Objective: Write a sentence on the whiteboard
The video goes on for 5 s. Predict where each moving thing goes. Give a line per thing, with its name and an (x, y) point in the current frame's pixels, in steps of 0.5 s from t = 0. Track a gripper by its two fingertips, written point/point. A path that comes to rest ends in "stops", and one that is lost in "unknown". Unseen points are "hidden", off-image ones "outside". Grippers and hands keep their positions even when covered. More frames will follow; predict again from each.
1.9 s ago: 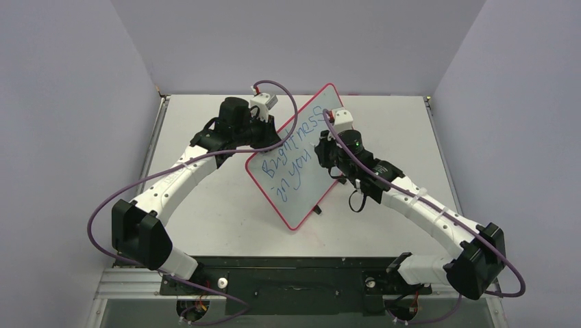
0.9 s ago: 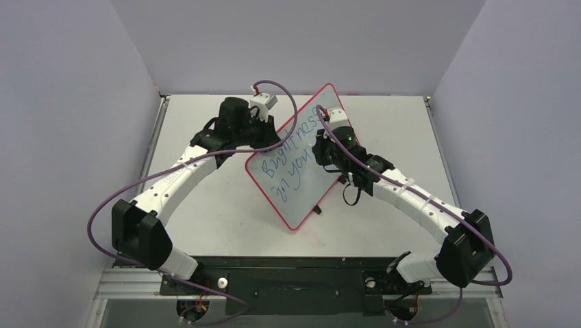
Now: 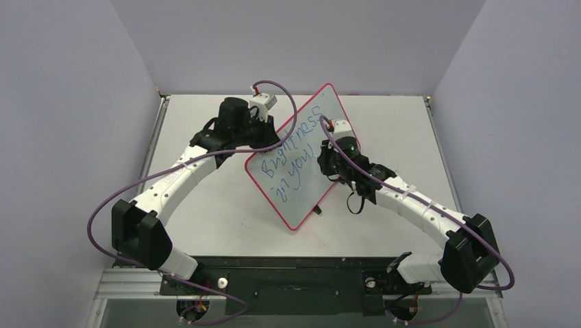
white marker pen: (324, 159) (323, 152) (322, 146) (333, 142) (343, 140) (344, 140) (340, 145) (337, 148) (335, 148) (334, 146) (336, 142)
robot's right gripper: (319, 160)/(321, 159) (316, 152)/(318, 152) (316, 147)/(318, 146) (327, 141)/(329, 140) (339, 138)/(341, 138) (336, 138)/(338, 138) (333, 142)/(335, 142) (331, 147)/(333, 147) (328, 146)/(330, 146) (328, 147)/(330, 147) (329, 141)/(331, 141)

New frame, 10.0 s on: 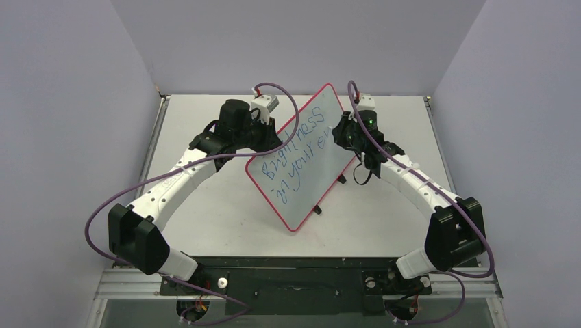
white marker pen: (341, 133) (343, 147) (341, 151) (344, 148) (351, 140) (350, 137) (349, 133) (348, 130) (346, 134) stops
robot's right gripper: (333, 132)/(336, 132) (336, 147)/(338, 148) (336, 153)/(338, 153) (334, 152)/(336, 152) (346, 135)/(347, 135) (340, 134)/(342, 134) (341, 132)/(343, 132) (340, 128)/(341, 129) (337, 131)/(339, 132) (339, 138)/(340, 139) (341, 137)/(343, 137)

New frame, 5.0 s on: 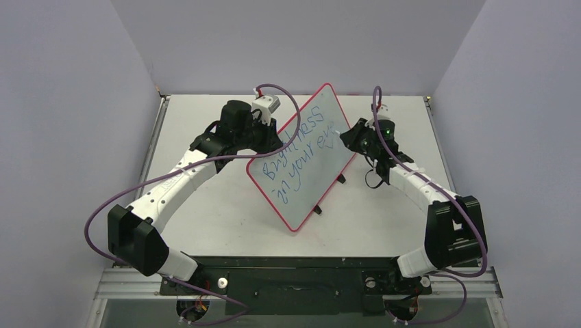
white marker pen: (350, 138) (352, 134) (356, 127) (356, 123) (353, 124) (350, 124) (350, 126) (351, 127) (352, 129) (352, 133) (352, 135)
robot's right gripper: (341, 136)/(343, 137) (345, 134)/(346, 134) (350, 125)/(352, 126) (348, 121)/(350, 122) (346, 120)/(348, 121) (343, 122)/(344, 122) (341, 127)/(343, 128) (344, 128)/(345, 129) (344, 130)/(346, 130) (344, 133)/(346, 134) (342, 136)/(344, 136)

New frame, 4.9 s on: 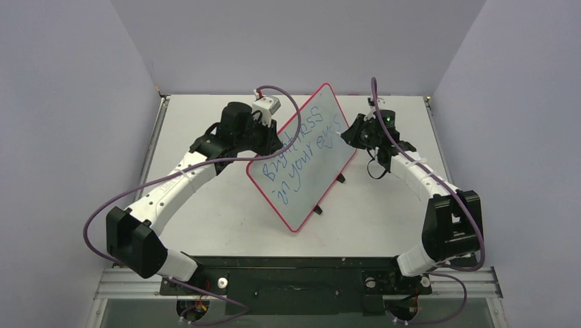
red-framed whiteboard: (305, 157) (307, 155) (307, 154) (306, 157) (302, 164) (317, 165) (351, 169) stops
white marker pen: (350, 136) (362, 130) (370, 128) (370, 130) (369, 131) (375, 131) (384, 129) stops
robot's left gripper: (277, 142)/(281, 144) (278, 142)/(282, 144) (280, 139)/(284, 140) (274, 147)/(279, 148) (268, 157)/(273, 158) (282, 164)/(287, 164) (318, 166)/(323, 167) (318, 168)/(323, 169) (314, 173)/(322, 175) (313, 182)/(325, 187) (308, 187)/(323, 193)
robot's right gripper: (342, 136)/(344, 136) (357, 126)/(359, 126) (365, 126)/(367, 127) (363, 127)/(365, 128) (363, 129)/(365, 129) (367, 128)/(369, 128) (378, 125)/(380, 126) stops

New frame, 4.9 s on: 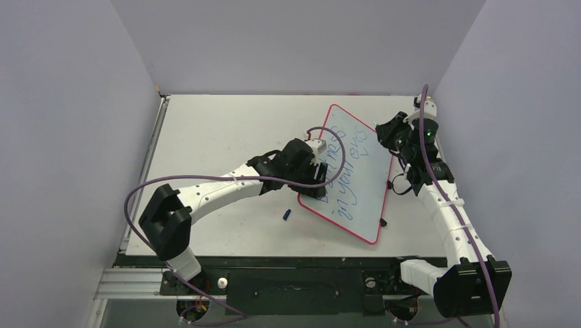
white marker pen: (384, 130) (384, 130) (383, 131) (383, 131) (383, 131) (383, 131) (383, 131) (370, 134) (353, 137) (335, 140) (313, 155)
blue marker cap: (287, 215) (287, 215) (287, 215) hidden hidden hidden hidden hidden hidden hidden (271, 173)
robot's left gripper: (309, 187)/(324, 193) (300, 177)/(316, 184) (264, 182)/(281, 190) (264, 206)/(277, 215) (277, 205)/(288, 214) (282, 209)/(289, 216) (287, 212)/(289, 214) (280, 201)/(282, 203) (266, 182)/(269, 184) (257, 171)/(259, 174) (265, 167)/(267, 171)
robot's right gripper: (379, 128)/(381, 128) (379, 128)/(381, 128) (376, 128)/(378, 129) (376, 128)/(378, 129) (376, 128)/(378, 129) (376, 128)/(378, 129) (376, 128)/(378, 129) (368, 123)/(370, 124) (355, 121)/(357, 121) (333, 133)/(335, 133) (305, 154)/(306, 153)

